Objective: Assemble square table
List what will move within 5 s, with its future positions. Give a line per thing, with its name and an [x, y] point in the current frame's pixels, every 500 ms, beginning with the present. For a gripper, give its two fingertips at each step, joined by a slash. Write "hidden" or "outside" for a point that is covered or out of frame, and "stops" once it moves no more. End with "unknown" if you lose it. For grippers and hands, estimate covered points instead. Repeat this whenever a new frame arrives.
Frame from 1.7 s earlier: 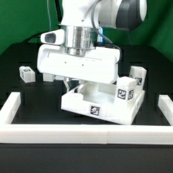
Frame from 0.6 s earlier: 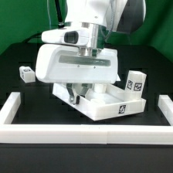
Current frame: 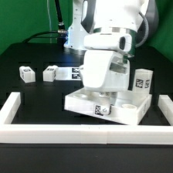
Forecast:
white square tabletop with two legs: [109, 102] [126, 106] [135, 109] [137, 110] [137, 111] stops
gripper: [105, 113]/[106, 113] [126, 119]/[125, 118] [138, 122]/[137, 121] [151, 127]/[149, 126] [152, 127]/[148, 125] [154, 128]/[146, 125] [156, 128]/[148, 124] [133, 82]/[132, 85] [120, 85]/[131, 88] [46, 74]/[71, 78] [39, 75]/[69, 79]

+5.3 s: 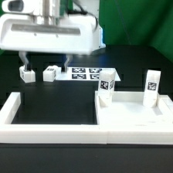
white table leg: [50, 74] [50, 74] [50, 74] [50, 74] [50, 74] [50, 74] [50, 74] [51, 74] [52, 68] [55, 56] [73, 38]
gripper: [30, 67]/[59, 69] [31, 65]/[59, 66] [41, 63]/[66, 63] [35, 65]/[57, 64] [35, 65]/[57, 65] [40, 69]/[60, 70] [42, 72]/[61, 73] [47, 72]/[56, 73] [47, 68]/[56, 69] [52, 47]/[62, 47] [63, 39]/[75, 39]

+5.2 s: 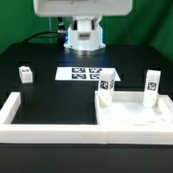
white table leg: [85, 29] [97, 28] [129, 44] [152, 61] [160, 72] [168, 83] [169, 93] [169, 99] [169, 100] [167, 101] [168, 103]
gripper: [78, 28]/[90, 28] [83, 26]/[96, 26] [131, 43]/[145, 43] [141, 53]/[156, 53] [159, 79]/outside [161, 82]/outside [162, 89]/outside [163, 95]/outside [162, 95]/outside [160, 95]/outside [161, 99]/outside

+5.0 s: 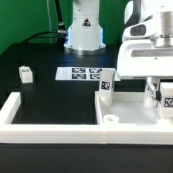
white table leg: [168, 103] [170, 103] [171, 103] [171, 103] [170, 103] [168, 103] [165, 103] [162, 102] [165, 103] stops
gripper: [161, 99]/outside [153, 100]/outside [152, 100]/outside [151, 100]/outside [151, 97]/outside [150, 96]/outside [155, 95]/[170, 98] [156, 97]/[167, 101] [164, 98]/[169, 103] [156, 95]/outside [151, 96]/outside

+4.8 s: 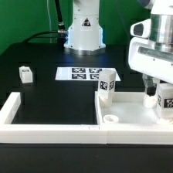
gripper: [153, 96]/outside [158, 95]/outside [162, 96]/outside [165, 97]/outside [164, 97]/outside [170, 97]/outside [163, 93]/outside [155, 92]/outside [148, 97]/outside [151, 96]/outside [158, 97]/outside

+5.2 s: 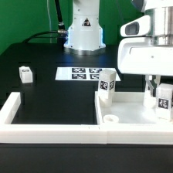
gripper: [159, 97]/outside [163, 96]/[171, 100] [169, 96]/[171, 100] [165, 96]/outside [153, 97]/outside [155, 98]/outside [159, 98]/[169, 101] [162, 97]/[162, 101] [160, 95]/outside [153, 97]/outside [160, 99]/outside

